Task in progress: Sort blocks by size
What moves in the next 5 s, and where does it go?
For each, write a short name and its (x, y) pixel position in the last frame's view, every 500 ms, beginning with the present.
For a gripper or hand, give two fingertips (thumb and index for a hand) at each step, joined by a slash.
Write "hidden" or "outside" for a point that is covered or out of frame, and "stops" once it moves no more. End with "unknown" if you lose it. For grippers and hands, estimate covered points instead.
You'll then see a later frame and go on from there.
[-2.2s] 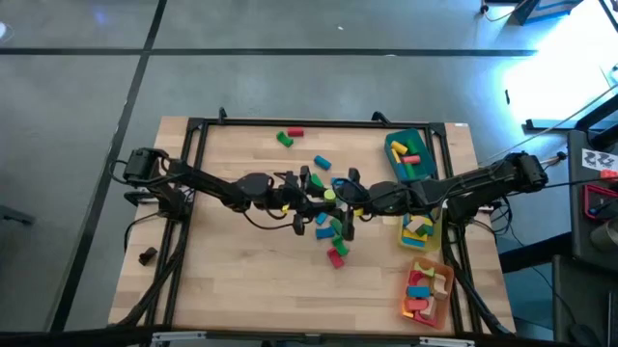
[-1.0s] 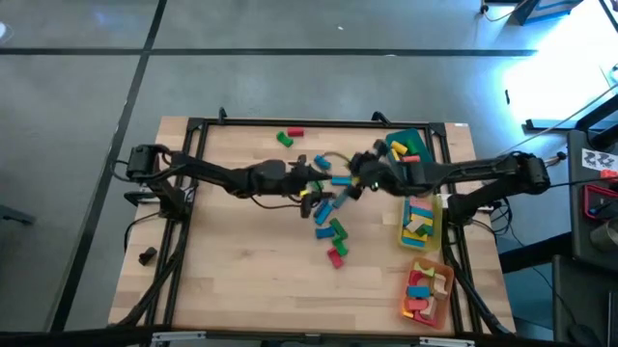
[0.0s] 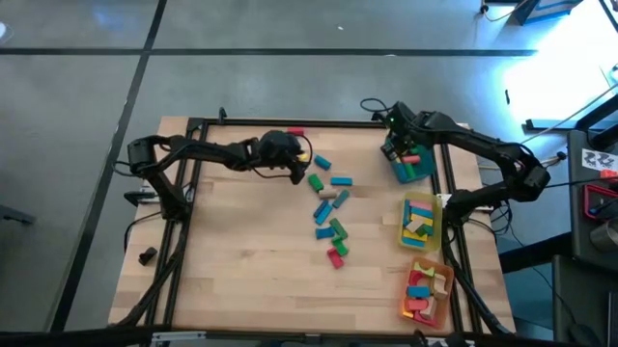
robot's left gripper: (305, 154)/(311, 164) (298, 158)/(304, 167) (293, 150)/(301, 159) (284, 135)/(291, 144) (278, 129)/(286, 138) (277, 127)/(285, 136) (277, 127)/(286, 135) (276, 130)/(285, 137) (283, 135)/(291, 143) (286, 140)/(294, 148) (288, 140)/(294, 147)

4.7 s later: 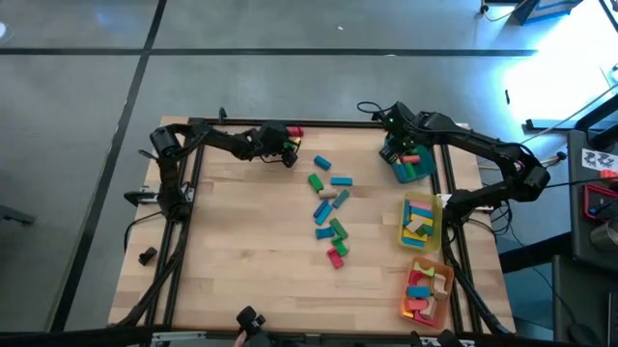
green arch block: (289, 144) hidden hidden hidden hidden (312, 147) (322, 158) (338, 177) (354, 196) (360, 213) (360, 220)
robot's left gripper: (287, 141)/(295, 149) (288, 142)/(292, 146) (291, 142)/(292, 143) (298, 139)/(299, 140) (302, 138)/(303, 139) (311, 151)/(312, 152) (324, 155)/(325, 156) (342, 173)/(343, 174) (356, 203)/(356, 205) (360, 216)/(360, 219) (360, 224)/(360, 228)
robot's right gripper: (394, 146)/(400, 141) (394, 146)/(399, 142) (394, 147)/(399, 142) (394, 147)/(399, 142) (394, 147)/(399, 142) (397, 150)/(402, 145) (398, 150)/(402, 145) (394, 158)/(398, 154) (398, 183)/(401, 178) (396, 205)/(398, 198) (395, 225)/(395, 218)

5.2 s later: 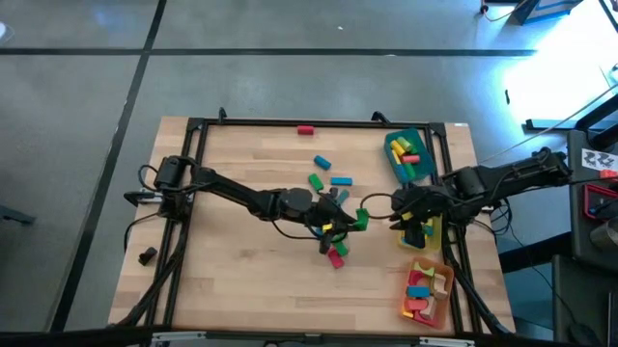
green arch block: (360, 220) (357, 227) (357, 228) (357, 229) (356, 229) (357, 230) (358, 232) (366, 238) hidden hidden (423, 275)
robot's left gripper: (360, 224)/(360, 228) (357, 231)/(356, 234) (355, 235)/(355, 238) (356, 232)/(355, 235) (356, 233)/(356, 235) (357, 235)/(356, 237) (357, 235)/(357, 238) (356, 233)/(355, 243) (351, 230)/(350, 241) (351, 227)/(351, 238) (352, 207)/(353, 217)
robot's right gripper: (391, 229)/(391, 222) (383, 240)/(383, 226) (392, 234)/(389, 218) (381, 246)/(377, 230) (365, 241)/(364, 228) (355, 240)/(355, 229) (354, 237)/(353, 233) (355, 239)/(355, 236) (398, 272)/(398, 270) (426, 285)/(426, 281) (430, 284)/(431, 280)

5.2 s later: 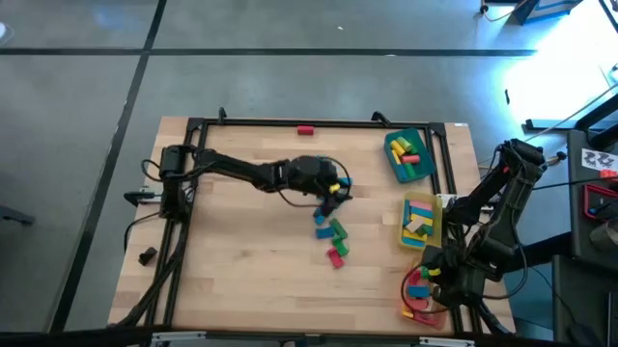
robot's left gripper: (351, 189)/(352, 199) (336, 145)/(340, 154) (305, 123)/(308, 132) (304, 126)/(305, 136) (301, 124)/(302, 134) (302, 125)/(303, 134) (302, 126)/(303, 136) (301, 129)/(302, 139) (302, 128)/(303, 137) stops
robot's right gripper: (431, 281)/(432, 277) (428, 282)/(430, 272) (402, 261)/(405, 249) (391, 245)/(396, 234) (383, 228)/(388, 218) (374, 224)/(379, 214) (372, 224)/(377, 214) stops

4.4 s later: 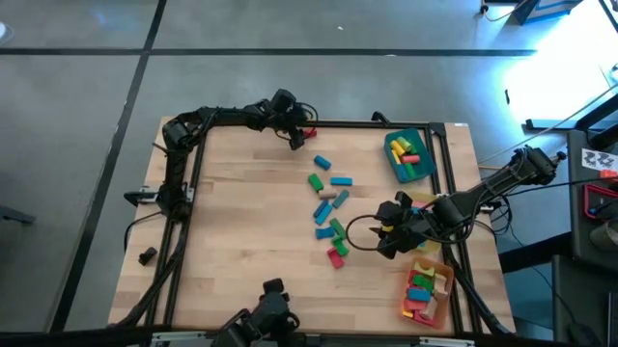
red cylinder: (309, 133) (309, 131) (308, 131) (323, 143) (337, 165) (343, 173) (346, 176) hidden hidden hidden hidden
robot's left gripper: (304, 126)/(307, 134) (306, 128)/(308, 136) (304, 131)/(306, 137) (319, 141)/(320, 146) (333, 167)/(333, 171) (342, 176)/(342, 179) (345, 182)/(345, 185) (345, 177)/(345, 180) (346, 176)/(345, 183) (326, 154)/(326, 160) (323, 157)/(321, 166)
robot's right gripper: (371, 229)/(375, 219) (371, 229)/(375, 219) (369, 219)/(374, 209) (363, 188)/(367, 177) (355, 179)/(358, 167) (351, 188)/(351, 171) (345, 180)/(345, 167) (343, 179)/(343, 171) (347, 177)/(347, 169) (384, 155)/(386, 148) (400, 156)/(405, 148)

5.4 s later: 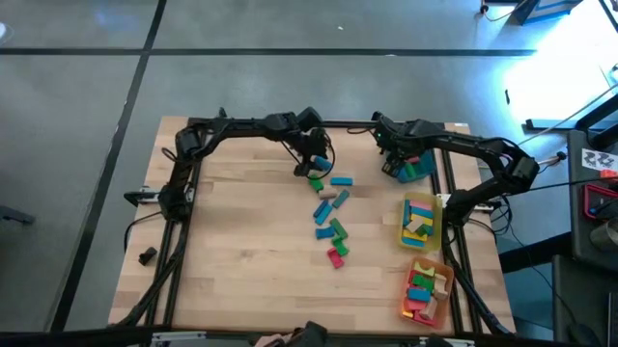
blue cylinder: (322, 162) (321, 161) (323, 160) (328, 165) (333, 170) (332, 164) (330, 156) (331, 159) (333, 166) (334, 169) (332, 163)
green rectangular block: (316, 182) (316, 182) (316, 182) (303, 187) (289, 193) stops
hand on the left: (278, 343)/(289, 335) (265, 337)/(272, 326) (263, 338)/(270, 327) (266, 340)/(274, 329) (270, 342)/(277, 332) (287, 342)/(297, 334) (289, 340)/(299, 330) (285, 336)/(294, 324) (291, 340)/(296, 329) (298, 345)/(303, 338) (297, 345)/(302, 340)
robot's left gripper: (326, 159)/(322, 170) (324, 155)/(321, 166) (320, 155)/(318, 163) (320, 154)/(320, 157) (323, 153)/(323, 156) (326, 158)/(325, 165) (328, 152)/(328, 159) (325, 143)/(326, 151) (326, 144)/(329, 154) (331, 154)/(332, 164) (330, 156)/(332, 165)
robot's right gripper: (397, 159)/(402, 150) (389, 163)/(395, 155) (369, 163)/(373, 156) (364, 163)/(368, 156) (363, 162)/(367, 155) (348, 154)/(351, 145) (346, 160)/(349, 151) (349, 163)/(352, 154) (350, 163)/(352, 154) (354, 166)/(356, 157) (354, 166)/(357, 158)

